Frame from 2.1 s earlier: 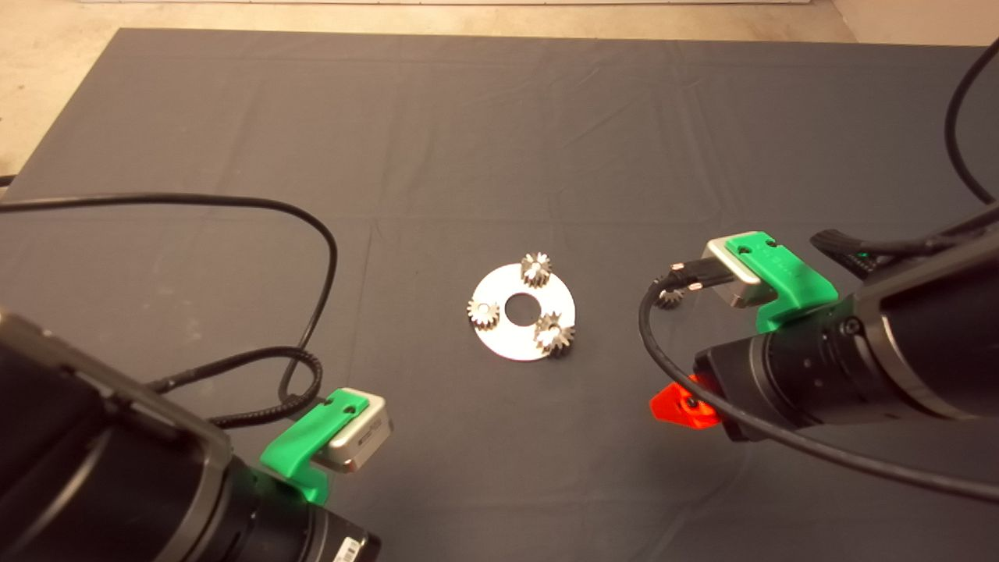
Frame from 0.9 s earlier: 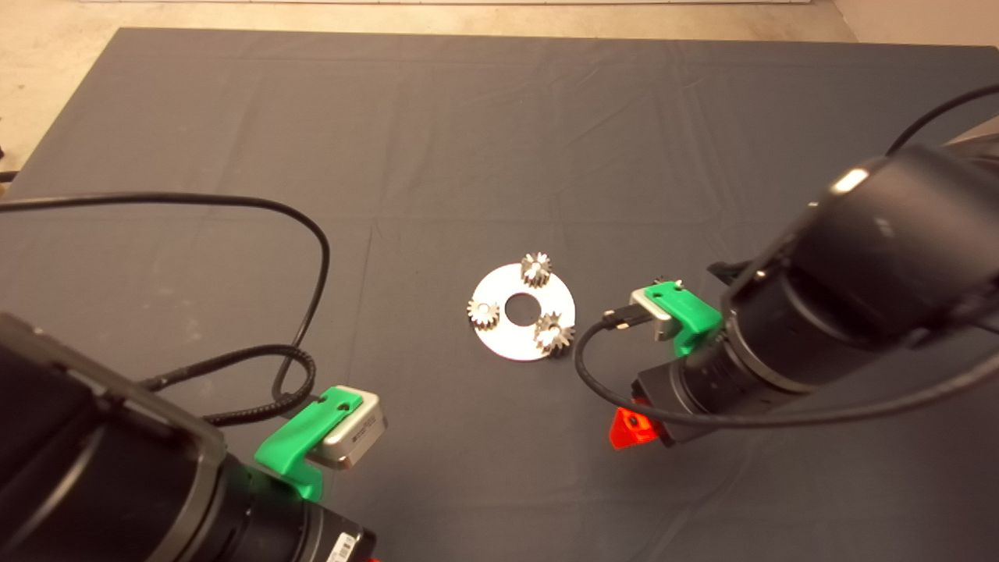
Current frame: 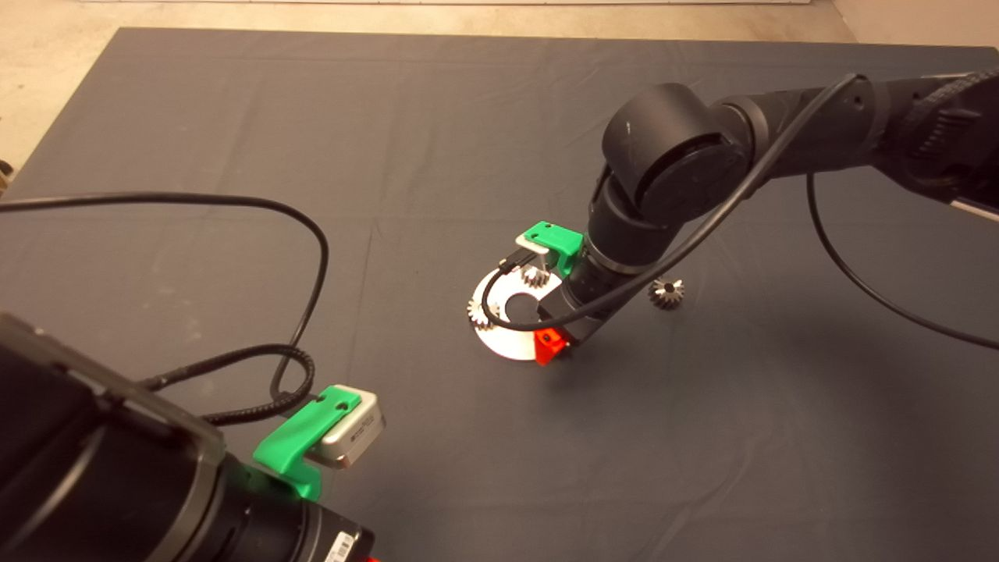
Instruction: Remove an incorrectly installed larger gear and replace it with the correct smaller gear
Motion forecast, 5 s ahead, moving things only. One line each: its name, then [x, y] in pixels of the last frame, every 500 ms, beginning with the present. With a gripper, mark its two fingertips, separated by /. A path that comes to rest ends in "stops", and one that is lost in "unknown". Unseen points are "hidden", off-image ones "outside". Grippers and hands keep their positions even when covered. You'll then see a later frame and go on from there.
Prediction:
robot's right gripper: [550, 361]/[604, 315] [543, 348]/[590, 298] [545, 346]/[583, 290] [546, 356]/[578, 298] [543, 363]/[573, 305] [537, 361]/[569, 306] [530, 356]/[560, 305] [532, 353]/[558, 308] [538, 350]/[562, 309] stops

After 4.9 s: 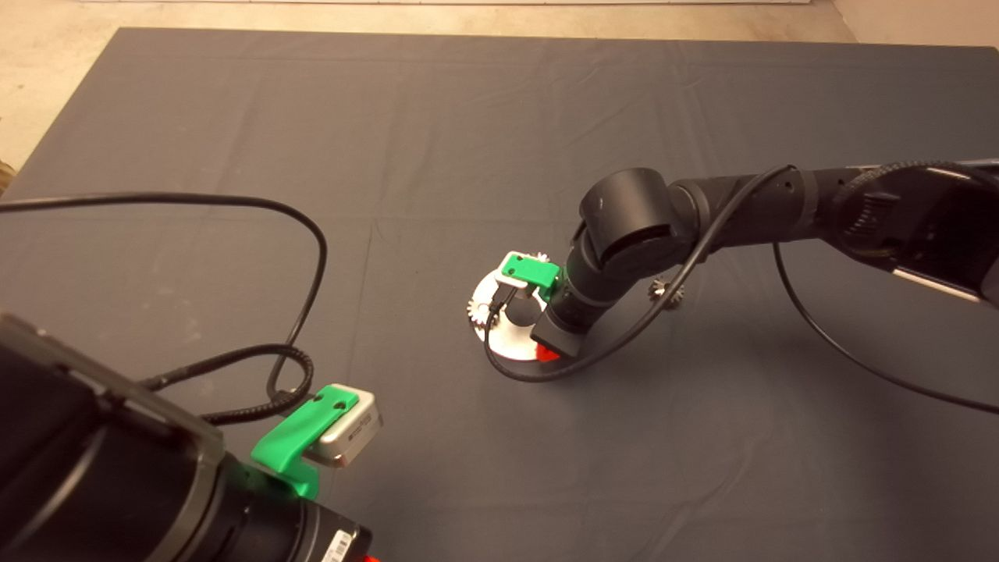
large metal gear: hidden hidden hidden hidden hidden hidden hidden hidden [564, 306] [591, 281] [618, 257]
robot's right gripper: [543, 355]/[565, 315] [544, 355]/[564, 317] [546, 356]/[564, 324] [548, 355]/[564, 325] [548, 355]/[564, 326] [549, 354]/[564, 327] [549, 356]/[564, 329] [549, 346]/[564, 318] [553, 323]/[569, 294] [605, 302]/[623, 274] [622, 266]/[644, 245]

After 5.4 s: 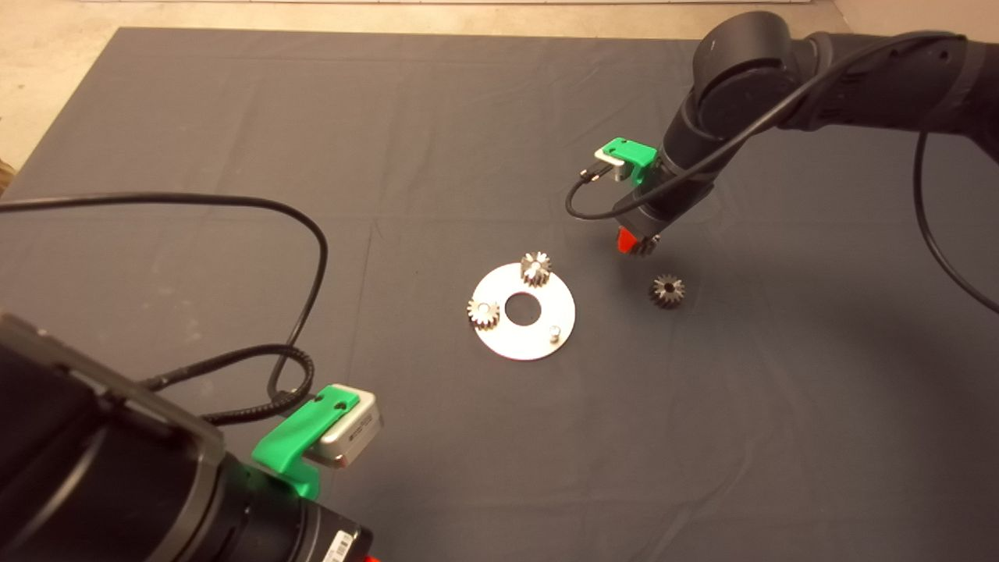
large metal gear: [640, 237] [622, 254] [617, 262] [617, 264] [616, 270] stops
robot's left gripper: [321, 558]/outside [321, 558]/outside [321, 558]/outside [321, 558]/outside [321, 558]/outside [321, 558]/outside [321, 558]/outside [318, 557]/outside [313, 555]/outside outside outside
robot's right gripper: [628, 251]/[651, 233] [605, 266]/[629, 250] [604, 275]/[627, 259] [604, 277]/[628, 261] [604, 276]/[629, 259] [602, 277]/[631, 258] [597, 245]/[632, 219] [625, 259]/[663, 230] [662, 258]/[701, 231] [648, 259]/[683, 227] [640, 301]/[673, 269]

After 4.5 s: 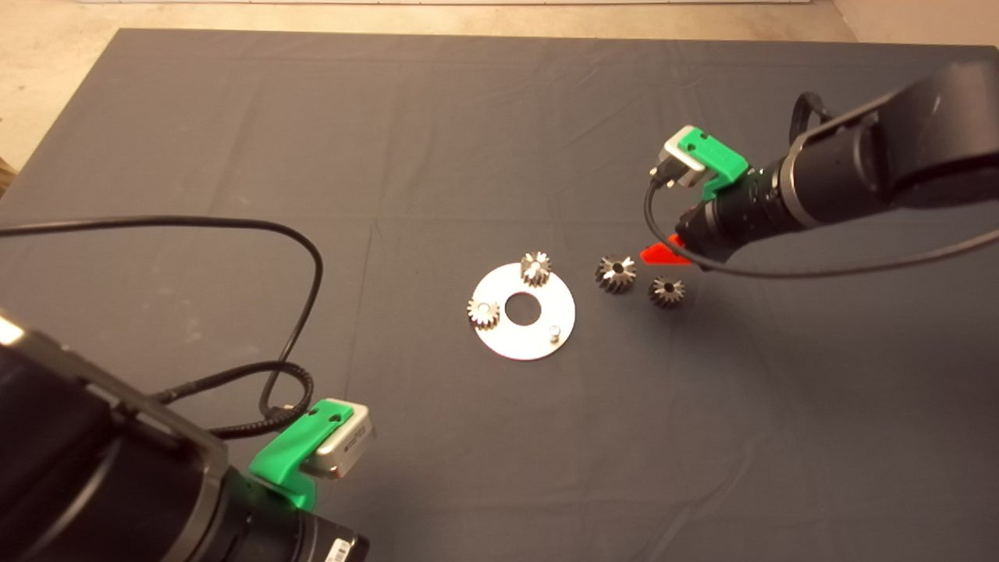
robot's right gripper: [649, 255]/[684, 223] [640, 300]/[673, 268] [652, 288]/[687, 257] [658, 288]/[694, 261] [661, 296]/[697, 269] [662, 304]/[697, 278] [659, 302]/[694, 277] [648, 299]/[680, 276] [650, 297]/[678, 277] stops

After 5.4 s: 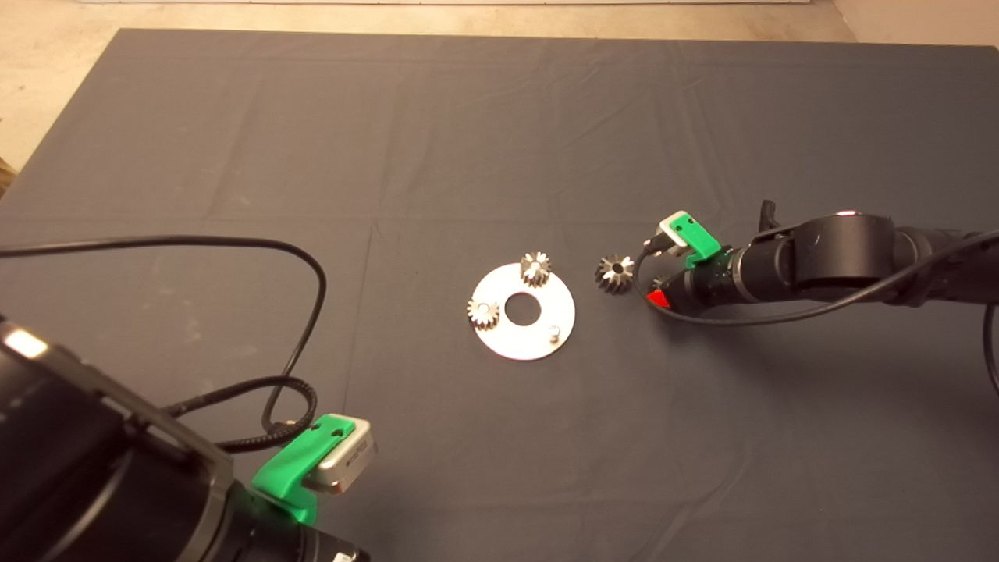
small metal gear: [662, 290] [666, 295] [671, 299] [647, 311] [604, 326] [591, 329] [578, 331] [568, 333] [565, 332] [558, 326] [554, 324]
robot's right gripper: [654, 297]/[673, 285] [654, 297]/[673, 285] [652, 312]/[670, 298] [661, 337]/[677, 317] [601, 346]/[616, 323] [567, 331]/[582, 308] [564, 338]/[579, 315] [565, 350]/[580, 327] [563, 350]/[577, 328] [551, 342]/[566, 320] [548, 338]/[563, 317]

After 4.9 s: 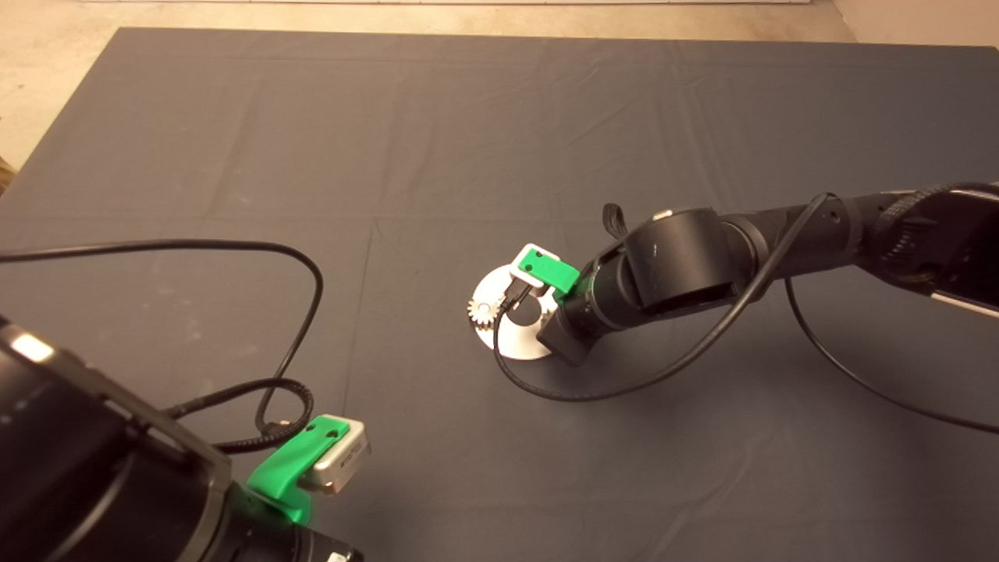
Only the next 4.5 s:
robot's right gripper: [548, 338]/[563, 317] [546, 339]/[562, 318] [546, 340]/[561, 319] [545, 341]/[560, 320] [545, 342]/[560, 321] [545, 341]/[560, 321] [545, 342]/[561, 320] [545, 347]/[563, 322] [542, 348]/[565, 318] [541, 375]/[566, 328]

